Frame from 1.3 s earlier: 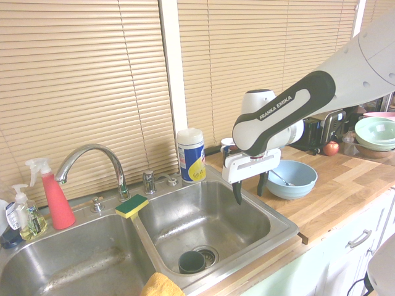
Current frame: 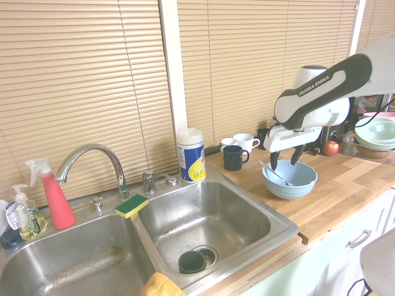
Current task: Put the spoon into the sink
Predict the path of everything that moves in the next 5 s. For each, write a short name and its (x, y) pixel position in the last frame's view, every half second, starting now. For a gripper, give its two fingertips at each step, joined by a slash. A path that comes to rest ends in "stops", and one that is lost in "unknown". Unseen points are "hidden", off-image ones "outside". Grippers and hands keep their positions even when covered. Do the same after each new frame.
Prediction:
metal spoon: (277, 174) (277, 174) (277, 174) (277, 174) (277, 174) (277, 172) (267, 153) (240, 154) (211, 193) (203, 231) (200, 247)
robot gripper: (274, 170)/(293, 165) (274, 174)/(289, 170) (275, 179)/(285, 175) (276, 181)/(282, 179) (277, 179)/(281, 177) (278, 175)/(280, 174) (265, 153)/(268, 152) (235, 152)/(238, 151) (206, 192)/(209, 190) (200, 231)/(202, 229) (198, 246)/(201, 245)

